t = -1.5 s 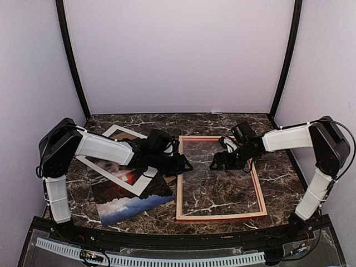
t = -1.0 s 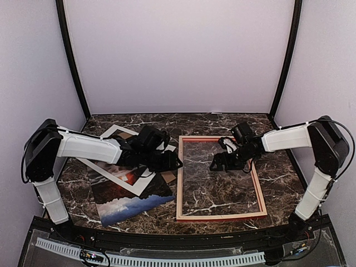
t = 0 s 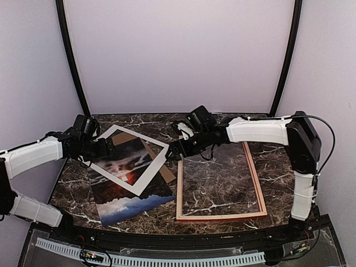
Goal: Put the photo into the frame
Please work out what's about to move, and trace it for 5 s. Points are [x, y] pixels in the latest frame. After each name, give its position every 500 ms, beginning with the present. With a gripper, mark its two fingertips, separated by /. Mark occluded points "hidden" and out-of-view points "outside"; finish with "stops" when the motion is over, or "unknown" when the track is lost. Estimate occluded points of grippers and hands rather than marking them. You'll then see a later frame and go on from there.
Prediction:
white mat border: [126, 155] [126, 155] [126, 155] [126, 155] [126, 155] [126, 155] [126, 154] [126, 154] [126, 152] [134, 147] [158, 154]
wooden picture frame: [217, 175] [222, 174] [227, 173] stops
robot's left gripper: [97, 153]/[115, 149] [90, 156]/[107, 149] [92, 164]/[108, 156] [96, 171]/[109, 163] [101, 170]/[110, 163] [102, 170]/[112, 163] [103, 171]/[112, 164] [103, 171]/[112, 164] [105, 171]/[114, 164] [101, 153]/[112, 147] [107, 114]/[120, 115]
robot's right gripper: [166, 157]/[181, 153] [159, 169]/[175, 165] [168, 162]/[184, 158] [165, 152]/[180, 150] [168, 144]/[180, 146] [166, 145]/[178, 147] [164, 145]/[173, 149] [163, 148]/[167, 151] [161, 148]/[161, 148] [169, 137]/[169, 137] [198, 129]/[198, 129]

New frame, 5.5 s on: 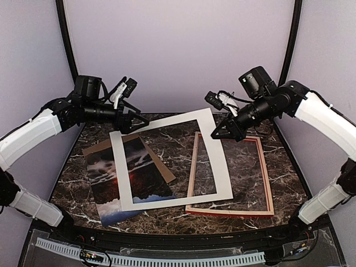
white mat border: [169, 161] [169, 169] [172, 170] [170, 162] [167, 147] [163, 133] [172, 132] [186, 136] [199, 140] [205, 164] [208, 170]
wooden picture frame: [229, 173] [229, 173] [229, 173] [229, 173] [229, 173] [229, 173] [225, 173] [220, 173] [215, 174] stops
robot's left gripper: [140, 112]/[149, 122] [160, 126]/[162, 135] [161, 135]/[161, 137] [162, 135]/[162, 135] [151, 116]/[151, 116] [148, 104]/[148, 104] [144, 93]/[144, 93] [147, 97]/[147, 97] [179, 106]/[179, 106] [181, 141]/[181, 141] [179, 154]/[179, 154]
robot's right gripper: [212, 136]/[212, 136] [213, 141]/[213, 141] [214, 141]/[214, 141] [216, 135]/[223, 127] [253, 136]/[268, 137] [259, 153]/[269, 156] [259, 160]/[264, 162] [250, 163]/[254, 164] [251, 153]/[261, 156] [258, 148]/[268, 151] [258, 148]/[268, 151]

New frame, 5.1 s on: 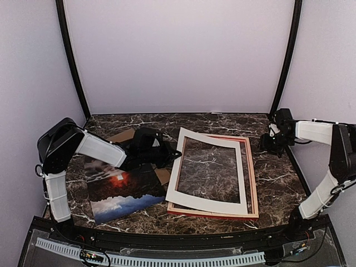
robot's left gripper: [181, 154]/[181, 154] [190, 156]/[190, 156] [188, 155]/[188, 155] [189, 154]/[190, 153] [186, 158]/[192, 154] [186, 160]/[195, 155] [183, 160]/[197, 156] [180, 161]/[195, 158] [177, 156]/[193, 155] [184, 153]/[199, 152] [183, 160]/[198, 160]
robot's right gripper: [257, 149]/[267, 152] [255, 150]/[265, 153] [255, 150]/[265, 153] [254, 151]/[264, 153] [253, 151]/[263, 153] [253, 151]/[263, 154] [252, 151]/[262, 154] [251, 151]/[261, 154] [248, 152]/[258, 154] stops

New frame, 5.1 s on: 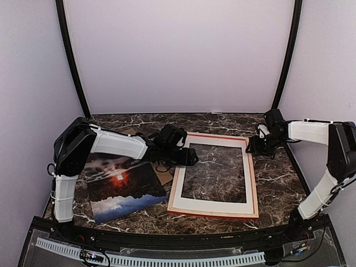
robot's left gripper: [183, 160]/[198, 160] [184, 164]/[200, 165] [184, 170]/[200, 173] [183, 173]/[200, 177] [175, 171]/[193, 175] [123, 143]/[142, 142] [89, 164]/[106, 157] [84, 177]/[100, 167] [84, 185]/[98, 174] [91, 185]/[99, 176] [95, 184]/[100, 177]
robot's right gripper: [247, 151]/[257, 153] [247, 151]/[257, 153] [247, 151]/[257, 153] [247, 150]/[257, 152] [246, 150]/[257, 152] [224, 154]/[235, 154] [166, 162]/[177, 160] [154, 184]/[164, 180] [157, 189]/[168, 185] [157, 191]/[167, 188] [155, 191]/[164, 189]

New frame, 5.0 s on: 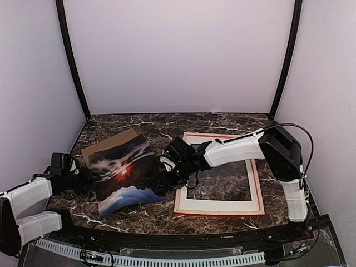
sunset photo print: [126, 172] [125, 174] [115, 156] [100, 128] [114, 130] [149, 156] [170, 168] [171, 168] [174, 170] [187, 171] [205, 172]
robot's left gripper: [95, 184]/[100, 177] [96, 176]/[101, 169] [97, 162]/[97, 162] [86, 120]/[86, 120] [109, 103]/[109, 103] [168, 144]/[168, 144] [197, 159]/[197, 159] [202, 164]/[205, 163] [204, 169]/[208, 168] [202, 172]/[212, 170] [193, 153]/[206, 156]
robot's right gripper: [155, 191]/[164, 189] [155, 190]/[164, 189] [157, 190]/[166, 188] [163, 164]/[175, 160] [176, 148]/[189, 147] [198, 137]/[211, 140] [198, 139]/[211, 145] [197, 146]/[208, 152] [203, 154]/[207, 156] [215, 155]/[215, 155] [241, 155]/[241, 155]

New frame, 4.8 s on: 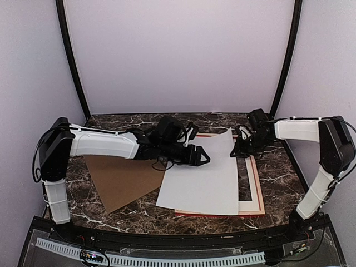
sunset photo print: [201, 172] [210, 171] [220, 171] stops
robot's left gripper: [198, 160]/[210, 161] [186, 154]/[200, 157] [183, 154]/[197, 158] [180, 154]/[195, 157] [177, 154]/[191, 157] [174, 153]/[190, 156] [167, 147]/[186, 151] [165, 145]/[184, 149] [164, 145]/[183, 150] [147, 143]/[168, 147] [107, 151]/[127, 149]
robot's right gripper: [231, 155]/[231, 155] [247, 156]/[247, 156] [246, 150]/[246, 150] [245, 150]/[245, 150] [244, 150]/[244, 150] [245, 150]/[245, 150] [245, 151]/[245, 151] [244, 152]/[244, 152] [243, 152]/[247, 153] [240, 146]/[249, 148] [187, 147]/[198, 145]

